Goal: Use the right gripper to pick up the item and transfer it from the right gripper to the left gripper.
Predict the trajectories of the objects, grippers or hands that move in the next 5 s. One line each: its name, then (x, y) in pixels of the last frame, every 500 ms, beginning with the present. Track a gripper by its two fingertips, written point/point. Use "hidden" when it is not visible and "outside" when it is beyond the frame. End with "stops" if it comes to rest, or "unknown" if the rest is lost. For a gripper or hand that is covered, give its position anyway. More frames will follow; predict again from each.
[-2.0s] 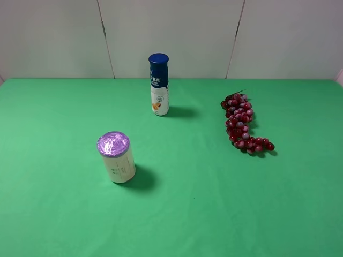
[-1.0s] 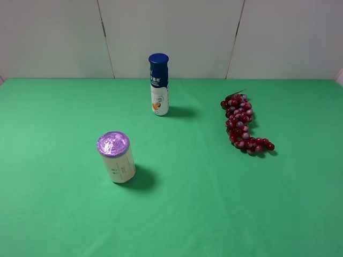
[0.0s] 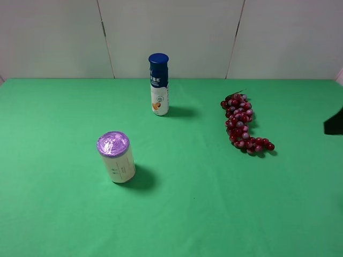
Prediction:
bunch of red grapes: (242, 125) (242, 125) (242, 125) (242, 125) (242, 125) (242, 125) (243, 125) (244, 122) (254, 105) (266, 77) (226, 68)
right gripper: (325, 132)/(342, 128) (255, 121)/(297, 114) (232, 128)/(270, 123) (221, 136)/(258, 129) (222, 134)/(257, 127) (225, 143)/(253, 137) (235, 140)/(243, 138) (235, 127)/(242, 125) (243, 88)/(249, 88) (259, 58)/(265, 57) (229, 54)/(232, 50)

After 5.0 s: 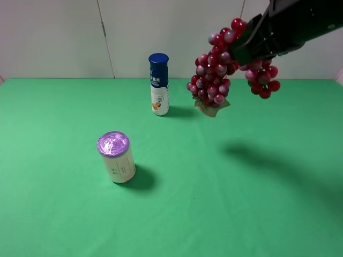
bunch of red grapes: (228, 67) (201, 74) (193, 78) (182, 75) (170, 58) (173, 63) (174, 67) (172, 71) (171, 73) (171, 74) (170, 76)
left gripper: outside outside outside outside (7, 115)/(0, 78) (55, 93)/(41, 51) (94, 84)/(79, 38) (122, 92)/(112, 47) (138, 94)/(128, 52) (152, 95)/(141, 57) (164, 103)/(152, 64)
right gripper: (232, 54)/(234, 49) (199, 59)/(202, 54) (188, 64)/(190, 59) (175, 63)/(177, 58) (164, 46)/(165, 41) (165, 49)/(166, 44) (166, 52)/(167, 48) (165, 56)/(166, 52) (164, 58)/(165, 53) stops

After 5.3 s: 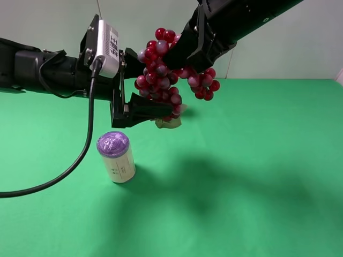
bunch of red grapes: (170, 77) (170, 77) (172, 78) (173, 79) (173, 83) (172, 90) stops
left gripper: (173, 109)/(159, 70) (175, 106)/(161, 67) (181, 105)/(171, 77) (180, 95)/(174, 83) stops
right gripper: (163, 62)/(165, 57) (163, 62)/(165, 57) (164, 63)/(165, 58) (165, 64)/(166, 60) (164, 63)/(163, 58) (162, 60)/(156, 53) (191, 47)/(185, 37) (275, 69)/(319, 68) outside outside outside

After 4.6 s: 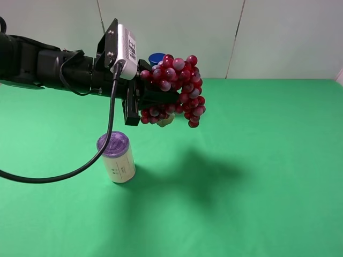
bunch of red grapes: (173, 89) (173, 89) (173, 89) (173, 89) (173, 89) (174, 88) (162, 79) (132, 82) (112, 82) (82, 94) (70, 107)
left gripper: (179, 97)/(174, 85) (179, 97)/(174, 85) (179, 97)/(174, 85) (179, 97)/(174, 85) (179, 97)/(174, 85) (180, 96)/(174, 84) (169, 85)/(164, 74) (141, 85)/(139, 76) (122, 83)/(122, 75) (92, 92)/(93, 85) (80, 105)/(83, 98)

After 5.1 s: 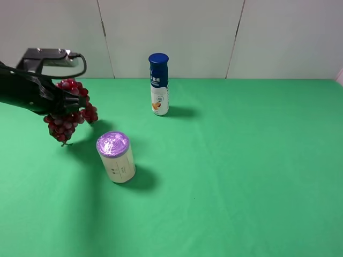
bunch of red grapes: (69, 110) (74, 121) (75, 123) (79, 125) stops
left gripper: (79, 108)/(83, 102) (81, 120)/(85, 113) (79, 116)/(85, 108) (74, 104)/(84, 97) (56, 99)/(73, 90) (32, 103)/(57, 89) outside outside outside outside outside

